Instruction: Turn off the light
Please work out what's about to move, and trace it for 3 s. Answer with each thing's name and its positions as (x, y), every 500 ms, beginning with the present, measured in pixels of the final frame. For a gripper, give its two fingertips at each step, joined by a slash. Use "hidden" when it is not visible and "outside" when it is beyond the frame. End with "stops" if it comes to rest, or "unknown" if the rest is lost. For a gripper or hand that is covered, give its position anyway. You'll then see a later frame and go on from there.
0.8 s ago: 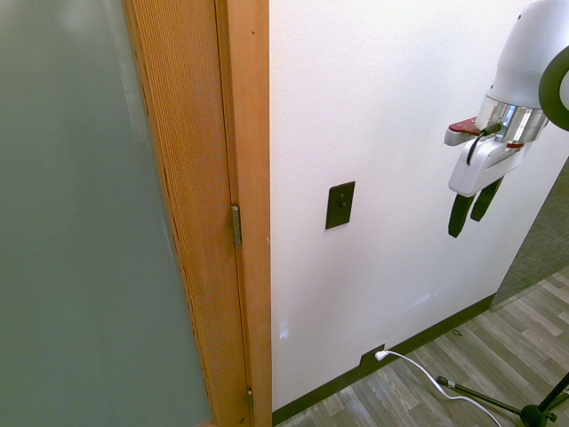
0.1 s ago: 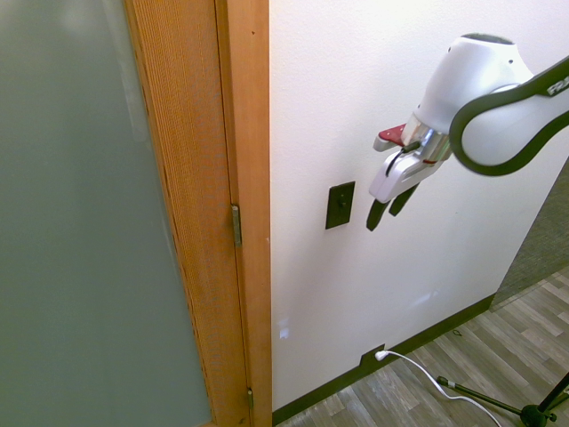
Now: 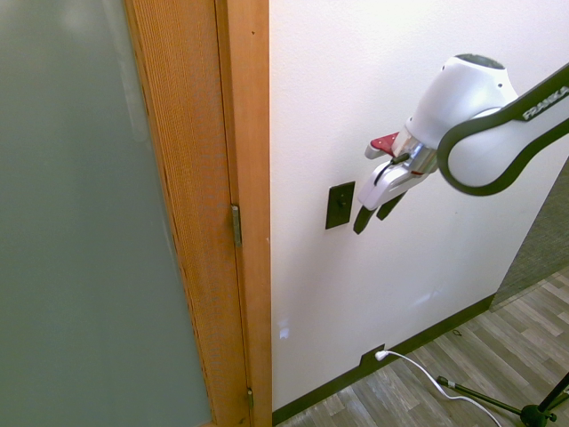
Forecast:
robot gripper: (357, 233)/(380, 219) (342, 221)/(367, 210) (334, 217)/(357, 208) (338, 213)/(348, 210) (340, 213)/(346, 211) (339, 218)/(344, 216) (339, 219)/(344, 217)

